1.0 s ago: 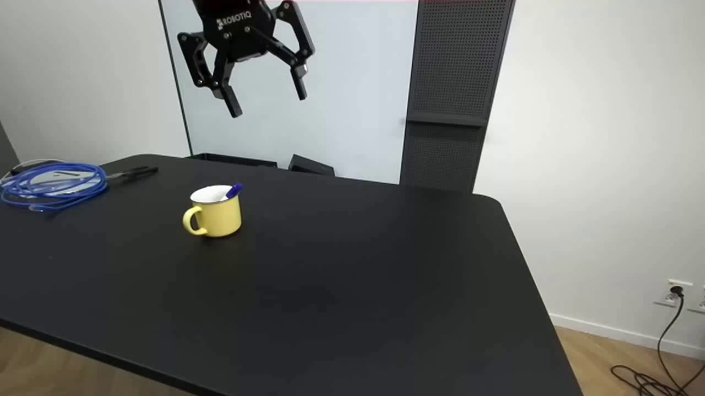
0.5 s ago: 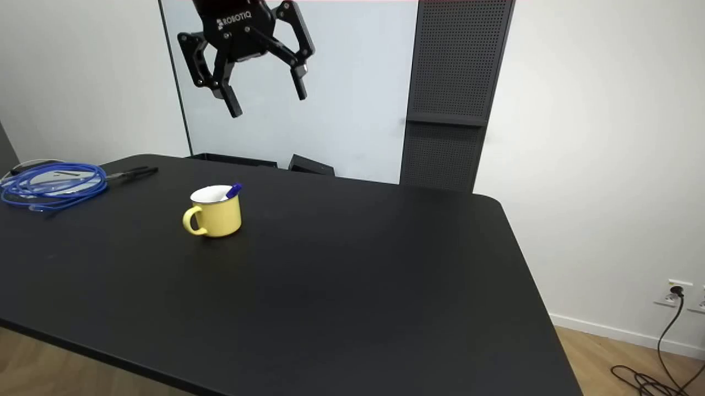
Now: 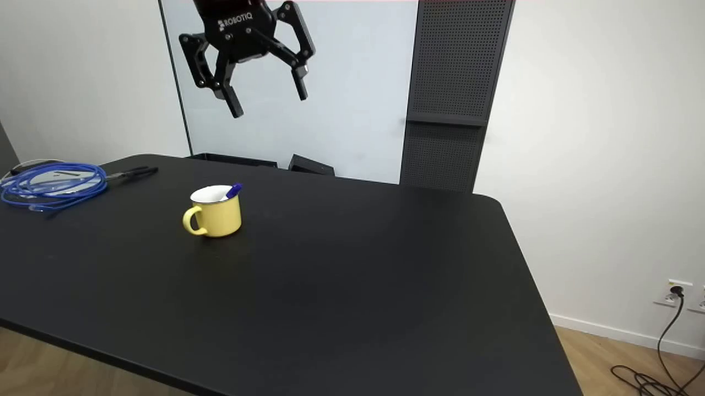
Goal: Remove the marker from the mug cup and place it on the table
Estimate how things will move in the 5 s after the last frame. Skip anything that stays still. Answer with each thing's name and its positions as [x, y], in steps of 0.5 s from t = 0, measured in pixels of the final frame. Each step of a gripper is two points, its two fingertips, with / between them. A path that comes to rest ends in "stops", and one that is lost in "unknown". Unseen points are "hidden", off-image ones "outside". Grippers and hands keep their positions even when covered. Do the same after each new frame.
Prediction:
gripper: [302, 99]/[243, 115] [284, 122]/[231, 135] [245, 144]/[196, 152] [246, 158]/[201, 165] [256, 172]/[211, 178] [255, 176]/[212, 184] [258, 178]/[216, 189] [256, 178]/[214, 189] [244, 184]/[203, 194] [241, 187]/[224, 192] [237, 186]/[227, 188]

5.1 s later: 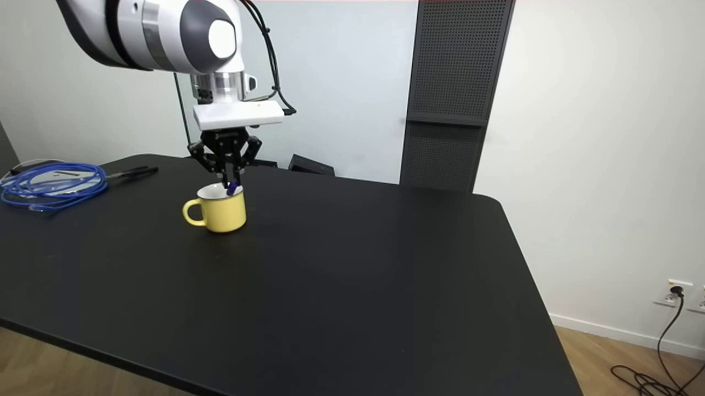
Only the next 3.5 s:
white marker with blue cap: [226, 200] [222, 184] [241, 164] [262, 145] [274, 166] [280, 194] [276, 212] [273, 230]
gripper: [236, 184]/[227, 186] [230, 169]/[220, 170] [233, 142]/[223, 144] [265, 127]/[256, 130] [289, 151]/[280, 154] [283, 182]/[274, 185] [271, 189]/[260, 192] [282, 189]/[250, 198]

